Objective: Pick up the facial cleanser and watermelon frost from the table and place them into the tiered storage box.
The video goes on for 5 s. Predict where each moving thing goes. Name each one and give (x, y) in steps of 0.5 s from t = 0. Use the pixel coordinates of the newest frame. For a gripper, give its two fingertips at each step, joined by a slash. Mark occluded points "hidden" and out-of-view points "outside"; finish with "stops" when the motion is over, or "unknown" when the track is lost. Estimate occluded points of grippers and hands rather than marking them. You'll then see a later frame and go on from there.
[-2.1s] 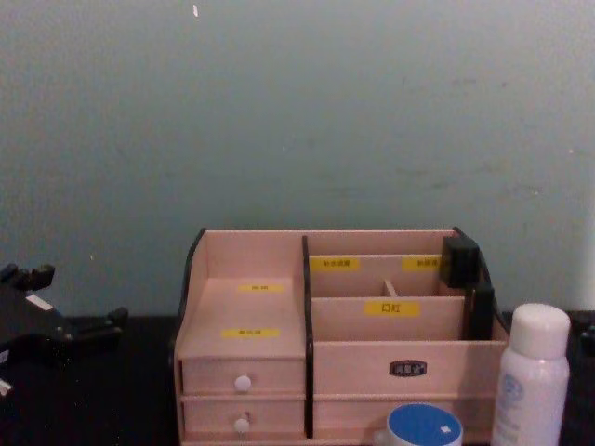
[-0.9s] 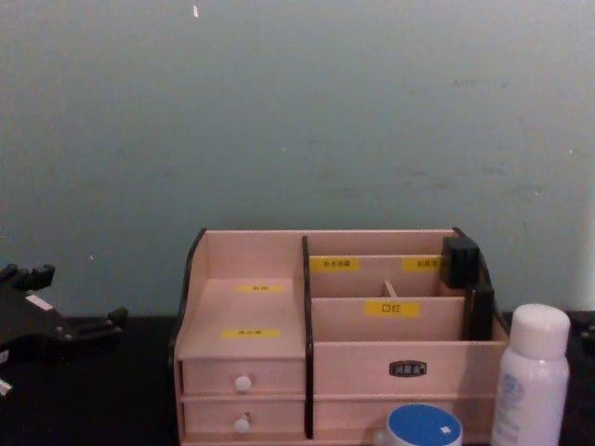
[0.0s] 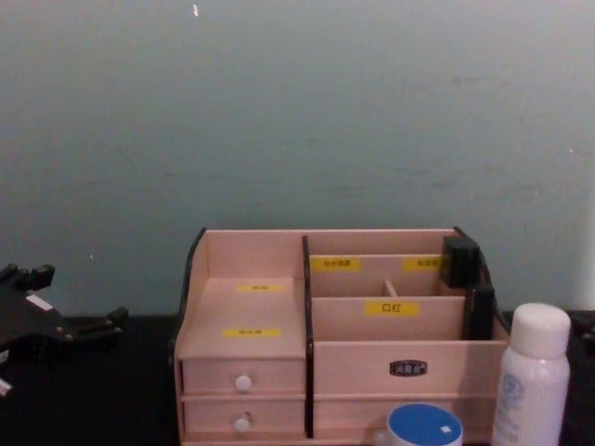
white spray bottle: (530, 401) (530, 401) (530, 401) (530, 401) (530, 401) (530, 401) (530, 401) (530, 401) (530, 401) (531, 401) (544, 375)
robot's right gripper: (581, 322)/outside outside outside outside outside (538, 432)/(589, 386) (509, 417)/(563, 376) (496, 413)/(550, 373) (499, 410)/(546, 375) (506, 404)/(539, 379) (522, 378)/(553, 354)

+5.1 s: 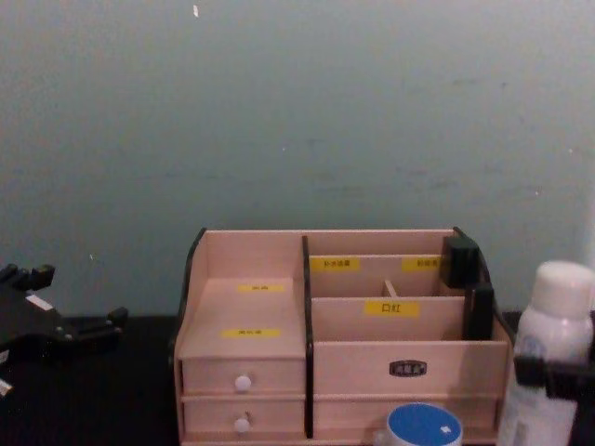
white spray bottle: (548, 369) (522, 285) (456, 221) (417, 203) (394, 201) (383, 203) (375, 209) (371, 213) (366, 226) (361, 242) (361, 255)
robot's right gripper: (525, 362)/(555, 339) (497, 281)/(524, 261) (433, 216)/(461, 201) (391, 206)/(417, 192) (375, 198)/(402, 185) (364, 201)/(391, 188) (357, 208)/(384, 195) (352, 210)/(380, 198) (346, 221)/(374, 208) (342, 242)/(369, 228) (341, 257)/(369, 243)

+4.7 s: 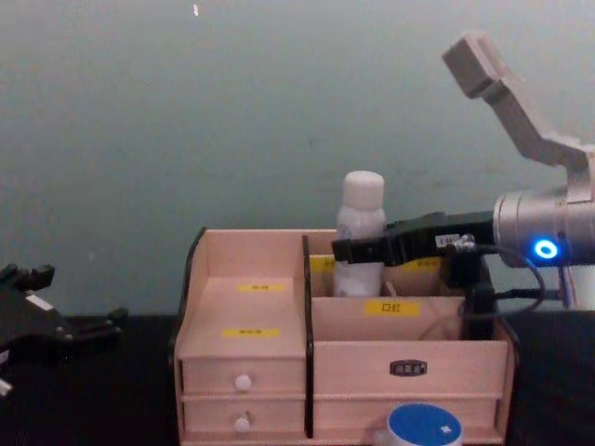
white spray bottle: (359, 249) (362, 259) (362, 261) (359, 265) stops
robot's right gripper: (340, 249)/(368, 236) (342, 260)/(370, 246) (343, 263)/(371, 248) (336, 266)/(378, 244) (337, 265)/(384, 241) (375, 260)/(420, 235) (430, 340)/(467, 299) (463, 441)/(496, 388) outside/(486, 413) outside/(455, 403) outside/(436, 403)

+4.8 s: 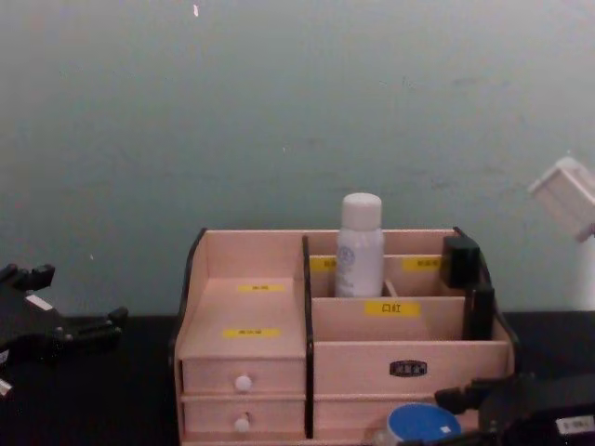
clear jar with blue lid: (421, 444) (420, 444) (419, 444) (420, 444) (424, 442) (426, 413) (378, 341) (318, 263) (281, 256) (265, 271) (262, 282)
robot's right gripper: outside/(441, 401) outside/(434, 408) outside/(434, 408) outside/(428, 415) outside/(429, 415) (416, 411)/(438, 373) (371, 309)/(396, 279) (300, 235)/(331, 215) (259, 244)/(293, 224) (244, 260)/(278, 238) (241, 276)/(276, 252)

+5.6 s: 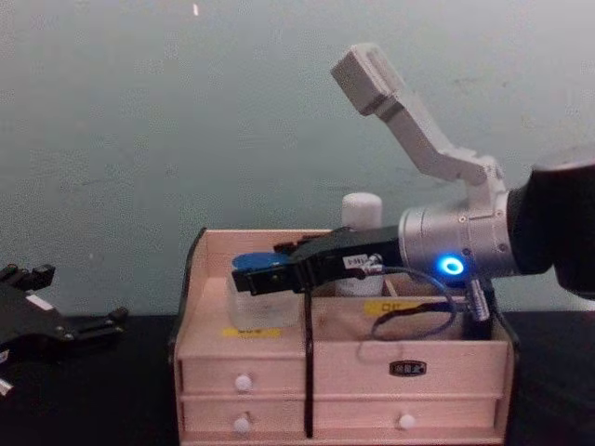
robot's right gripper: (240, 280)/(278, 254) (236, 284)/(284, 251) (240, 251)/(289, 222) (297, 255)/(342, 224) (385, 287)/(426, 250) (465, 216)/(521, 193) (511, 229)/(579, 209) (518, 262)/(590, 242) (516, 291)/(587, 270) stops

